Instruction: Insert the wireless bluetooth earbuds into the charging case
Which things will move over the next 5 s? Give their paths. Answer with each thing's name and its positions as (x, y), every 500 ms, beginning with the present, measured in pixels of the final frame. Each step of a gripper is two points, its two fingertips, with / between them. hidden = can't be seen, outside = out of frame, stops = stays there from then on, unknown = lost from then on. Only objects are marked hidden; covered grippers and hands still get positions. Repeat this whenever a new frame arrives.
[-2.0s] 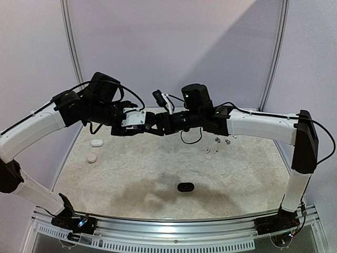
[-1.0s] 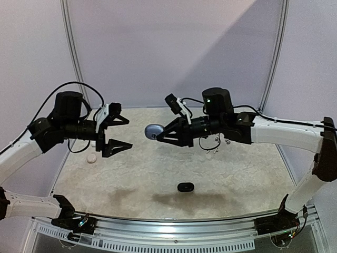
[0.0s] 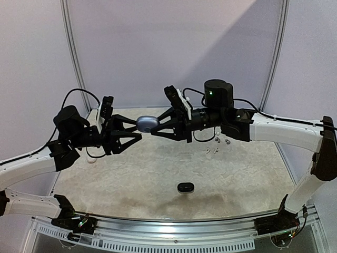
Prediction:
purple charging case: (147, 124) (147, 124) (147, 125) (148, 126) (150, 130) (150, 133) (150, 137) stops
robot's left gripper: (142, 125)/(141, 136) (143, 127)/(143, 132) (146, 128)/(145, 134) (146, 128)/(146, 134) (147, 132)/(148, 139) (147, 134)/(148, 142) (147, 140)/(147, 147) stops
robot's right gripper: (151, 132)/(151, 126) (151, 132)/(150, 126) (151, 133)/(150, 127) (151, 134)/(150, 127) (149, 139)/(149, 121) (148, 134)/(150, 120) (149, 127)/(152, 116) (148, 129)/(152, 119) (149, 126)/(151, 115) (205, 99)/(212, 98) (229, 135)/(234, 135)

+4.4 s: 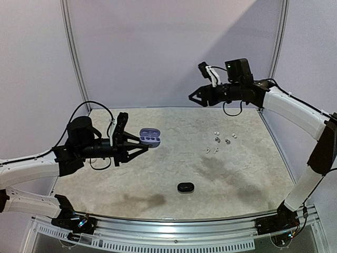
shiny purple earbud: (227, 141) (227, 141) (227, 141) (227, 142) (226, 143) (225, 145) (224, 150) (222, 153) (222, 153) (224, 167) (223, 172)
robot's right gripper: (190, 98)/(197, 95) (229, 129)/(234, 129) (231, 138)/(235, 138) (229, 139)/(233, 140) (226, 141)/(230, 141) (225, 143)/(229, 143) (224, 148)/(228, 148) (223, 152)/(226, 153) (224, 153)/(226, 154) (226, 169)/(228, 169) (226, 174)/(229, 174)

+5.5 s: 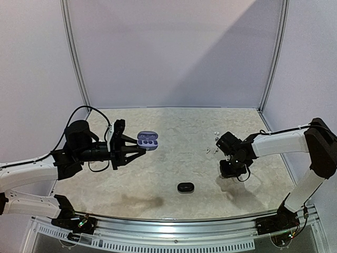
shiny purple earbud: (222, 177) hidden hidden hidden hidden (222, 177) (222, 177) (222, 176) (222, 176) (221, 175) (211, 145)
robot's right gripper: (225, 175)/(228, 174) (224, 175)/(228, 175) (223, 177)/(228, 176) (223, 181)/(229, 181) (226, 187)/(233, 186) (218, 165)/(224, 154) (223, 175)/(221, 164) (222, 178)/(221, 171) (222, 176)/(221, 174) (222, 176)/(222, 176) (213, 145)/(213, 144)

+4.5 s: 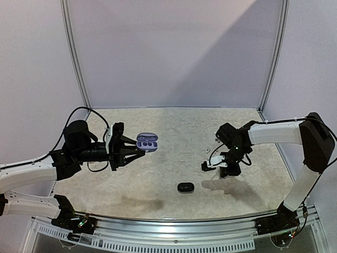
shiny purple earbud: (222, 177) (213, 146) (171, 137) (160, 144) (155, 146) (155, 145) (154, 143) stops
robot's right gripper: (222, 176)/(222, 176) (214, 150)/(214, 150) (175, 133)/(175, 132) (157, 145)/(157, 144) (157, 145)/(157, 145) (156, 150)/(155, 143) (157, 142)/(157, 130) (202, 79)/(209, 72) (221, 119)/(224, 118) (219, 134)/(222, 133) (218, 137)/(221, 136)

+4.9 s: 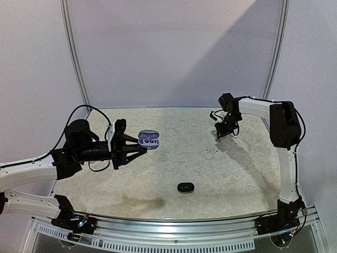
shiny purple earbud: (217, 140) (217, 140) (217, 140) (217, 139) (216, 137) (217, 141) (221, 154) (225, 166) (219, 173) (215, 176) (216, 178)
robot's right gripper: (218, 137)/(221, 136) (218, 140)/(220, 138) (217, 142)/(219, 141) (212, 136)/(220, 133) (212, 138)/(218, 136) (215, 139)/(219, 138) (226, 151)/(230, 149) (225, 169)/(231, 168) (213, 179)/(221, 178) (212, 173)/(218, 170) (214, 182)/(218, 177)

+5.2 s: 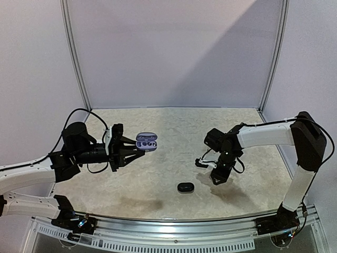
shiny purple earbud: (216, 180) (216, 176) (216, 174) (217, 173) (217, 174) (217, 175) (217, 175) (215, 174) (209, 168) (206, 160) (196, 124)
robot's right gripper: (215, 184)/(218, 178) (215, 178)/(217, 173) (213, 173)/(214, 170) (213, 172)/(214, 169) (218, 179)/(219, 172) (219, 177)/(218, 172) (218, 173)/(217, 170) (214, 169)/(213, 166) (209, 166)/(209, 163) (208, 163)/(208, 162) (197, 117)/(197, 116)

